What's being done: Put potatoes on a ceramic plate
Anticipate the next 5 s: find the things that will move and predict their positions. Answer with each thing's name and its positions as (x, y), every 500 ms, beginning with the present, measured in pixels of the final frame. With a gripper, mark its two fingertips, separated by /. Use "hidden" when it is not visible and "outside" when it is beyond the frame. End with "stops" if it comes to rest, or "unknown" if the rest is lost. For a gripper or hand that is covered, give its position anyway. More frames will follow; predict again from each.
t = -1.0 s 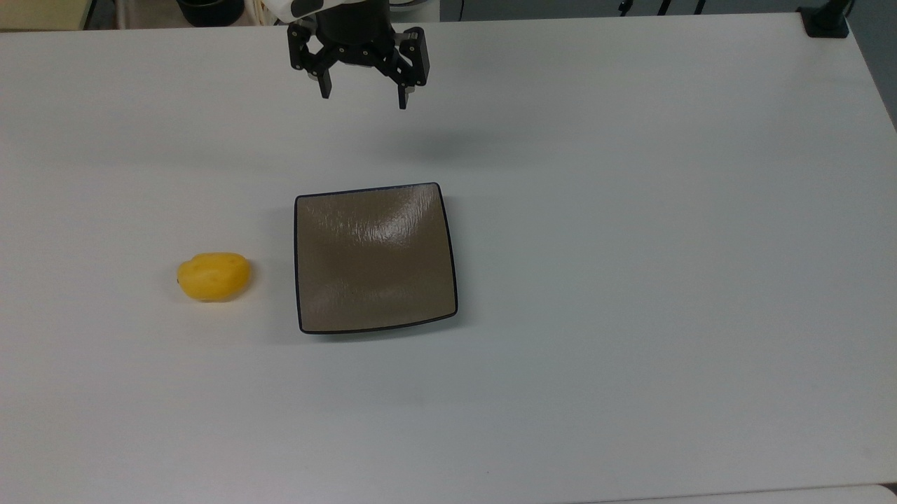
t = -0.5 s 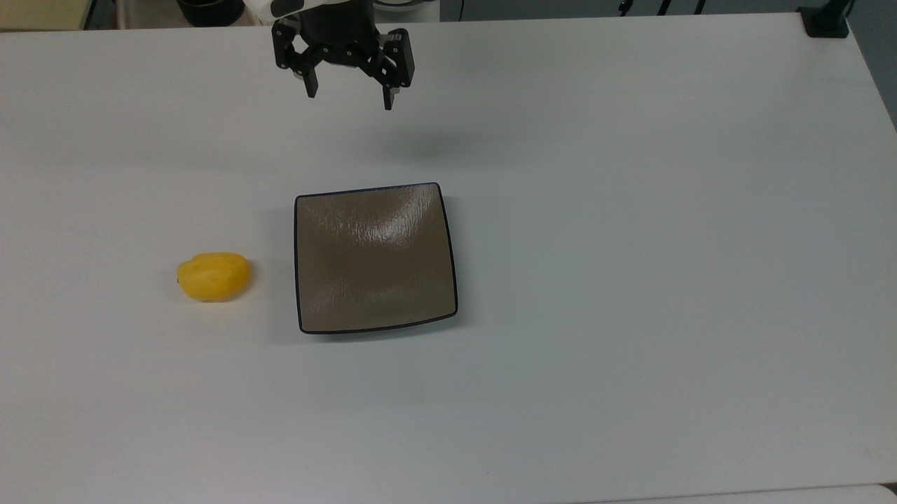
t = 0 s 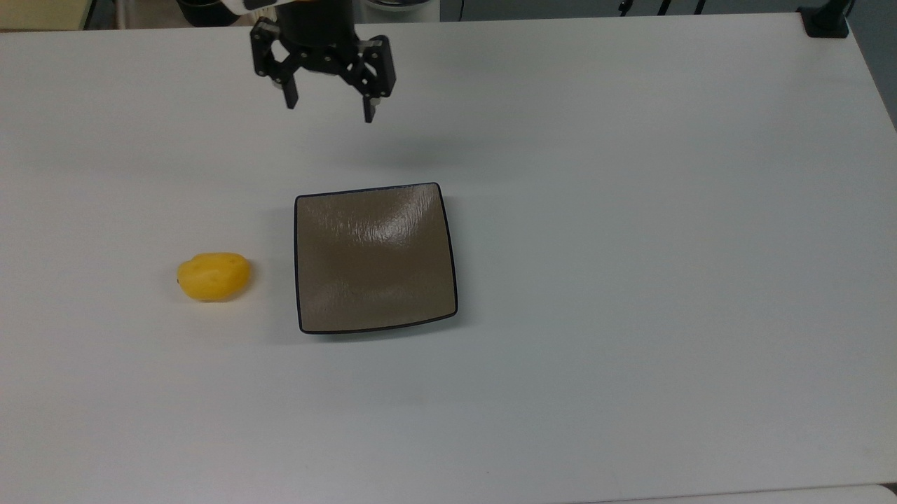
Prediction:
yellow potato: (214, 276) (214, 276) (214, 276) (214, 276) (214, 276) (214, 276) (198, 280) (178, 281) (194, 276) (277, 265) (341, 255)
gripper: (295, 106)/(365, 117) (235, 164)/(300, 182) (209, 212)/(266, 235) (201, 235)/(238, 270) (203, 242)/(233, 282) (202, 251)/(231, 290) (207, 263)/(228, 289) (191, 264)/(211, 292) (198, 259)/(221, 286) (285, 246)/(316, 270) (322, 234)/(369, 265)

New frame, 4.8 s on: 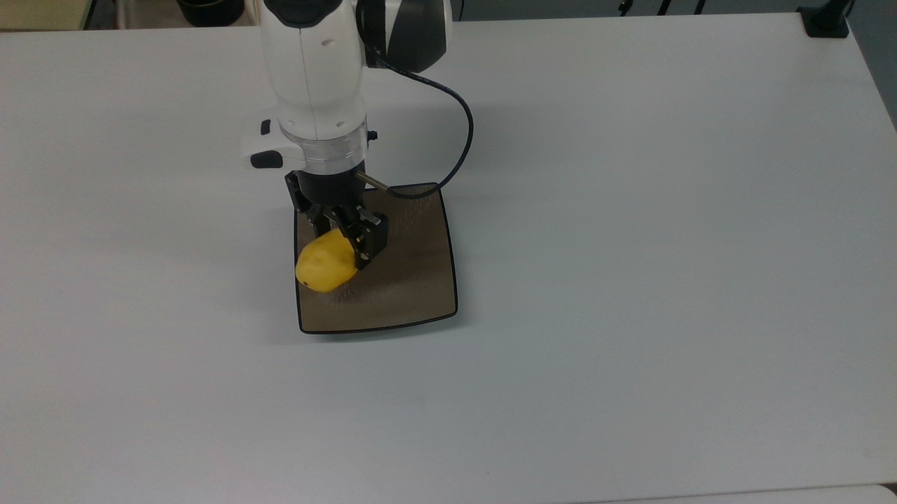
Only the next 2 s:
yellow potato: (329, 259) (361, 248) (376, 242) stops
gripper: (326, 241)/(361, 264) (321, 228)/(370, 260) (327, 153)/(393, 168) (332, 87)/(402, 89) (330, 72)/(400, 74)

